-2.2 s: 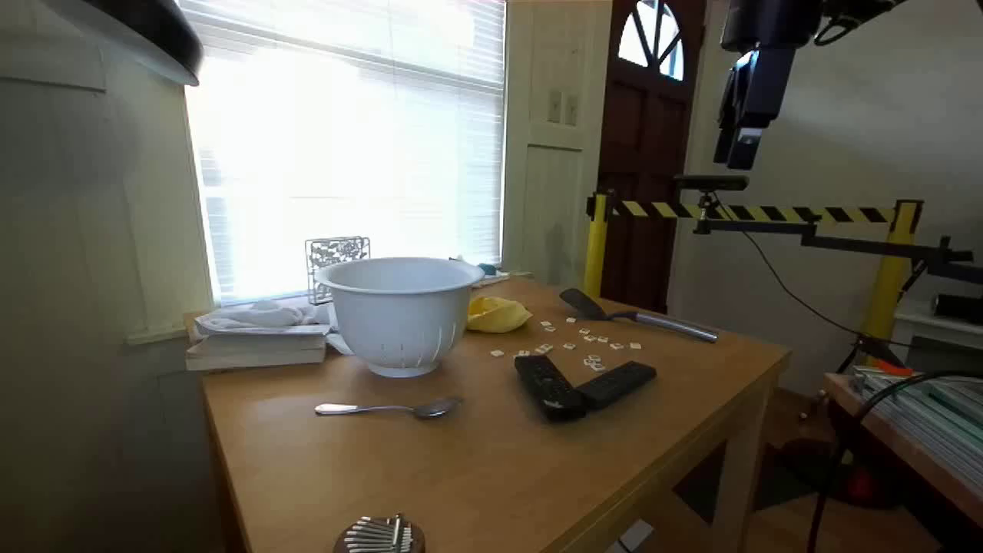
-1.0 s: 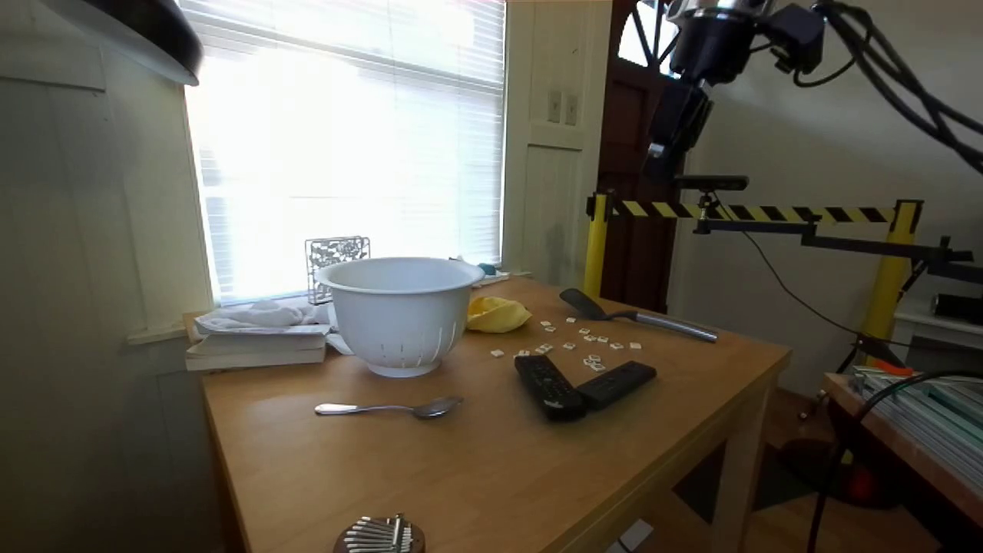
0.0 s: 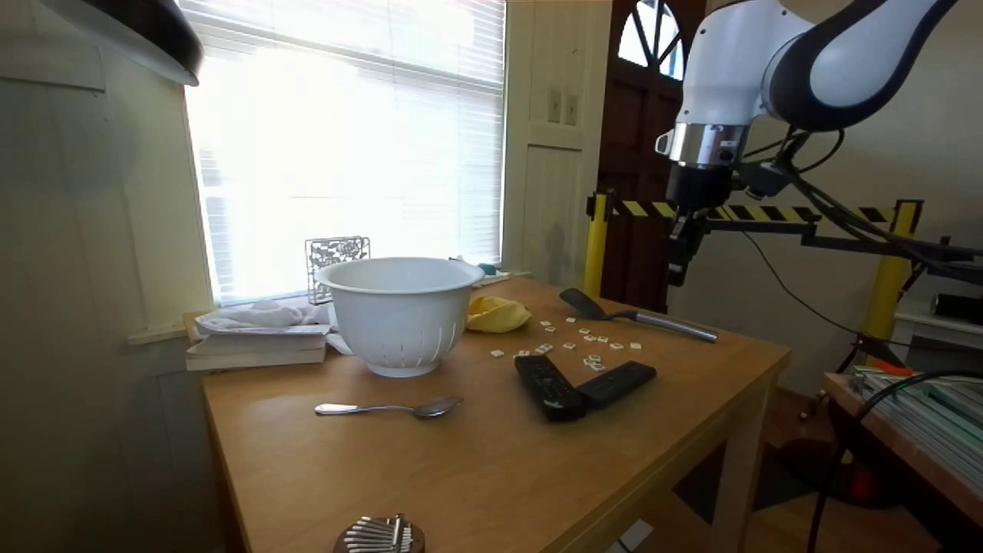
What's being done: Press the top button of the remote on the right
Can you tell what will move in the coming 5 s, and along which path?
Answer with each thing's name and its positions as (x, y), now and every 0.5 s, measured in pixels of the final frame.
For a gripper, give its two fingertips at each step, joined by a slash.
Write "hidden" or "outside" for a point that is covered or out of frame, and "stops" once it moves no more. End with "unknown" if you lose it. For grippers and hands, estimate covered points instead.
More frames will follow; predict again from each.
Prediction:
gripper: (673, 284)/(673, 284) (675, 310)/(675, 311) (680, 329)/(680, 330) (668, 349)/(668, 349) (661, 366)/(661, 366) (660, 370)/(659, 370) (655, 367)/(655, 367) (647, 356)/(647, 356) (649, 357)/(649, 357) stops

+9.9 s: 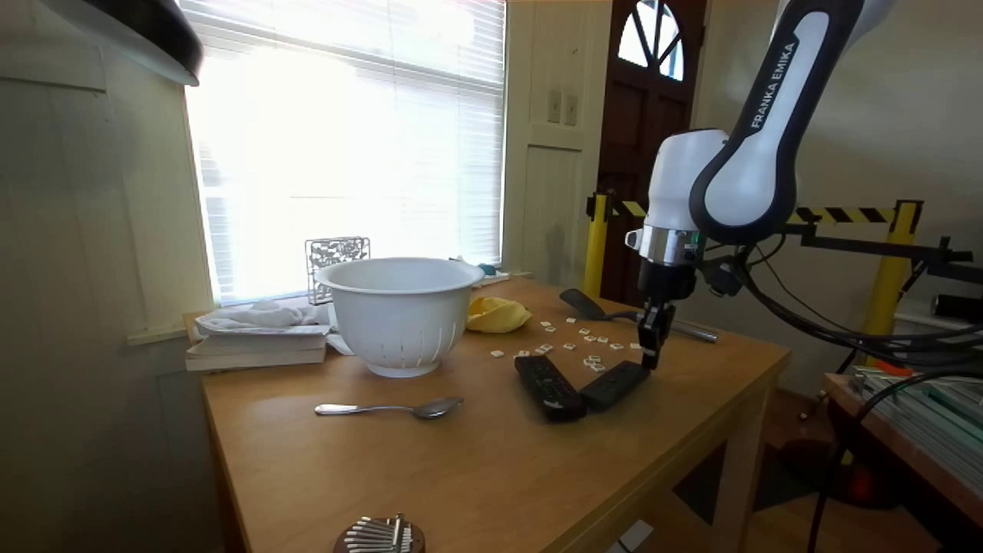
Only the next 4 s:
gripper: (648, 366)/(648, 367) (648, 367)/(648, 367) (648, 367)/(648, 367) (646, 352)/(645, 352) (650, 339)/(649, 339) (680, 328)/(676, 333) (700, 296)/(689, 304) (714, 276)/(706, 283) (715, 276)/(707, 284)

